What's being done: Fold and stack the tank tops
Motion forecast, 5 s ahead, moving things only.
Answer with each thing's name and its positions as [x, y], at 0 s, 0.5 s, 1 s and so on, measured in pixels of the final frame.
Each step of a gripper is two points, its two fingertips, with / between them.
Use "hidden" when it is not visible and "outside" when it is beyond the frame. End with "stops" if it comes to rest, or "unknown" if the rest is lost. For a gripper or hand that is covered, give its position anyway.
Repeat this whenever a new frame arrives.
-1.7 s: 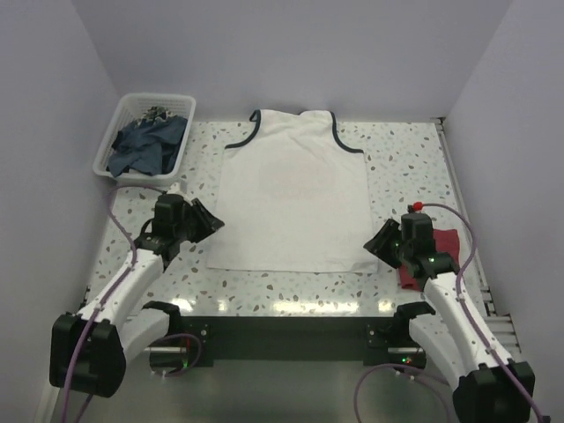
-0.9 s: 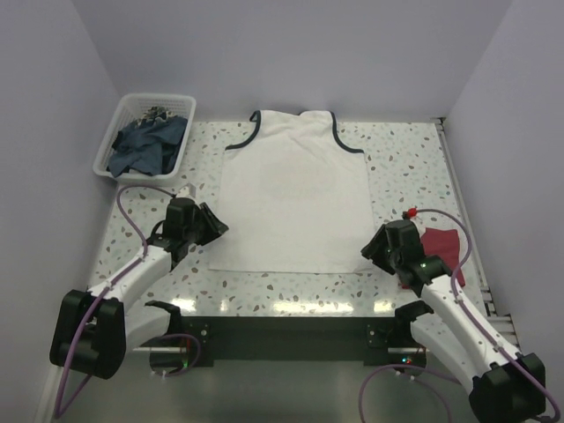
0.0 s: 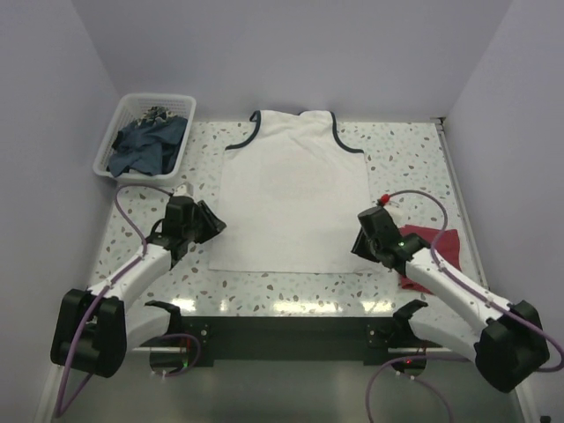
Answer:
white tank top with navy trim: [293, 197] [293, 197] [302, 210] [304, 213] [305, 214] [306, 214] [307, 214] [307, 214] [303, 215] [291, 217] [288, 217]
robot's left gripper: [217, 229]/[224, 225] [216, 198]/[223, 193] [210, 211]/[218, 206] [217, 205]/[226, 200] [211, 189]/[220, 183] [210, 188]/[219, 183] [217, 193]/[225, 188] [225, 191]/[233, 186] [229, 186]/[230, 185] [203, 184]/[203, 184] [214, 166]/[214, 166]
robot's right gripper: [354, 247]/[362, 250] [280, 228]/[289, 228] [293, 259]/[303, 258] [274, 274]/[285, 269] [233, 303]/[242, 296] [231, 303]/[236, 299] [253, 301]/[254, 301] [251, 302]/[251, 302] [250, 304]/[250, 304] [220, 317]/[220, 317] [237, 296]/[237, 295]

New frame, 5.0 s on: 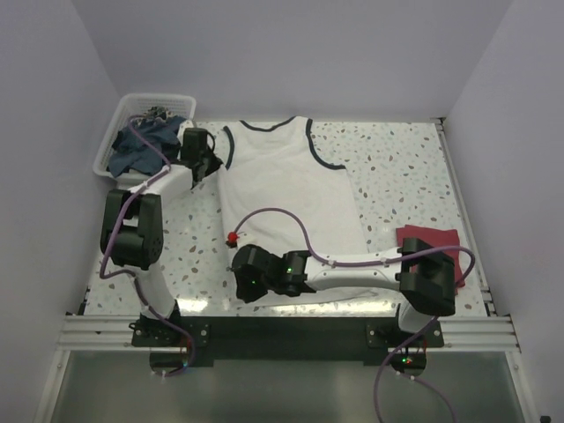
white tank top with navy trim: [288, 217] [294, 217] [297, 218] [298, 218] [299, 218] [300, 218] [300, 218] [287, 218] [282, 218] stops
robot's left gripper: [216, 164]/[216, 164] [240, 170]/[240, 170] [257, 172]/[257, 172] [262, 175]/[263, 175] [264, 176]/[267, 175] [265, 173]/[277, 170] [260, 180]/[261, 179] [254, 179]/[257, 178] [237, 160]/[249, 157] [301, 212]/[313, 214] [327, 272]/[336, 277]
robot's right gripper: [239, 295]/[239, 295] [268, 299]/[268, 299] [280, 301]/[280, 301] [287, 301]/[287, 301] [288, 304]/[288, 304] [294, 302]/[302, 300] [269, 291]/[276, 287] [239, 293]/[245, 288] [241, 254]/[251, 250] [343, 173]/[353, 175] [338, 178]/[346, 180]

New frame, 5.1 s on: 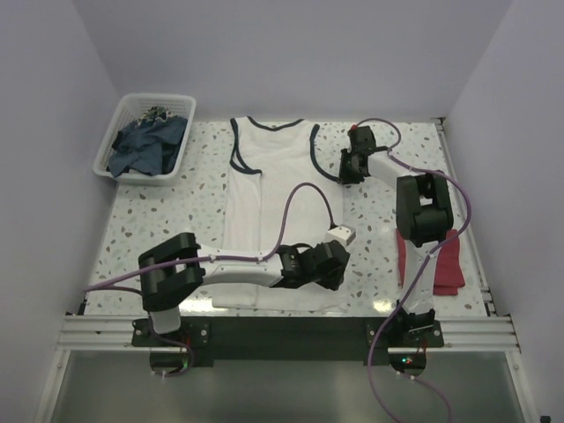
white tank top with navy trim: [282, 218] [282, 218] [282, 218] [284, 218] [283, 217] [275, 216] [269, 216] stops
robot's left gripper: [334, 276]/[342, 280] [345, 299]/[353, 305] [342, 303]/[350, 308] [348, 307]/[348, 307] [334, 301]/[334, 301] [298, 300]/[298, 300] [270, 303]/[270, 303] [264, 304]/[264, 304] stops
robot's right gripper: [340, 181]/[344, 182] [341, 181]/[342, 181] [341, 181]/[341, 181] [343, 181]/[343, 181] [346, 178]/[346, 178] [317, 165]/[317, 165] [280, 169]/[280, 169] [279, 169]/[281, 170] [276, 169]/[280, 169] [280, 172]/[286, 172] [282, 175]/[282, 175]

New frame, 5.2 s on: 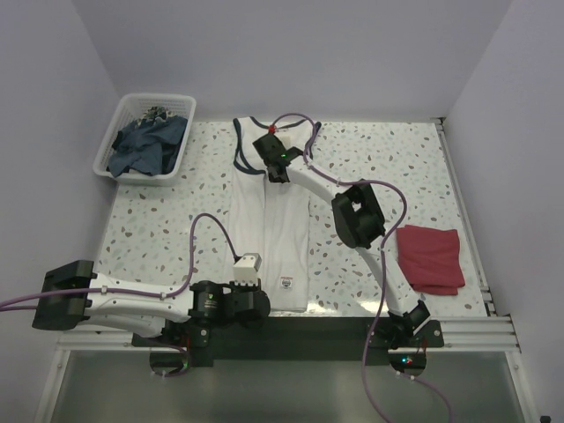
white tank top with navy trim: [269, 215] [269, 215] [269, 215] [269, 215] [268, 215] [267, 216] [266, 216] [266, 216] [272, 211] [281, 202] [285, 197]
robot's left gripper: [264, 305]/[264, 305] [264, 304]/[264, 304] [264, 305]/[264, 305] [264, 305]/[264, 305] [265, 307]/[265, 307] [263, 308]/[263, 308] [256, 293]/[271, 293] [229, 204]/[236, 202] [242, 190]/[248, 188] [256, 169]/[263, 168] [246, 154]/[259, 150]
robot's right gripper: [283, 176]/[283, 176] [279, 175]/[286, 175] [276, 176]/[284, 176] [280, 176]/[280, 176] [276, 174]/[276, 174] [269, 172]/[269, 172] [258, 170]/[277, 168] [288, 162]/[298, 162] [288, 180]/[295, 181] [299, 160]/[308, 161] [301, 147]/[317, 149]

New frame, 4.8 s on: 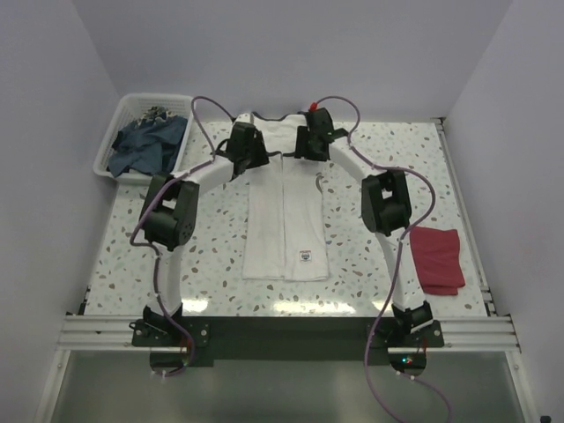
white tank top with navy trim: [285, 197] [285, 197] [285, 197] [285, 197] [285, 198] [284, 209] [282, 234] [283, 219] [283, 206] [282, 196] [282, 195]
robot's left gripper: [255, 160]/[267, 157] [239, 224]/[250, 221] [231, 271]/[244, 267] [241, 272]/[252, 269] [245, 274]/[251, 272] [251, 289]/[251, 289] [252, 326]/[252, 326] [251, 273]/[251, 273] [248, 228]/[248, 228] [252, 191]/[252, 191] [242, 183]/[254, 178]
robot's right gripper: [298, 156]/[312, 157] [319, 191]/[336, 193] [327, 268]/[344, 270] [318, 269]/[330, 272] [320, 276]/[327, 278] [325, 288]/[325, 288] [323, 321]/[323, 321] [319, 269]/[319, 269] [305, 220]/[305, 220] [305, 187]/[305, 187] [300, 182]/[313, 184]

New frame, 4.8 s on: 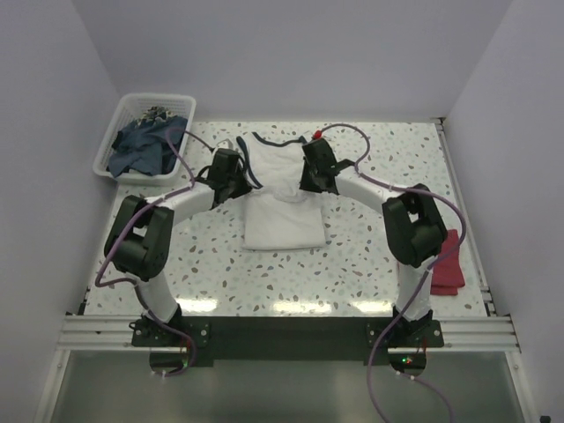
white tank top with navy trim: [282, 195] [282, 195] [282, 195] [281, 195] [283, 218] [283, 243] stops
robot's left gripper: [248, 188]/[251, 187] [245, 172]/[250, 170] [267, 193]/[267, 193] [264, 188]/[265, 188] [260, 215]/[260, 214] [253, 238]/[258, 235] [240, 171]/[245, 168] [249, 169]/[252, 167] [253, 170]/[256, 169] [257, 170]/[259, 169] [263, 168]/[264, 167]
robot's right gripper: [303, 186]/[307, 186] [299, 179]/[307, 180] [291, 189]/[294, 189] [293, 182]/[296, 182] [298, 206]/[301, 206] [301, 231]/[307, 231] [289, 172]/[295, 173] [273, 175]/[277, 175] [272, 173]/[274, 174] [267, 171]/[268, 172] [264, 168]/[266, 169]

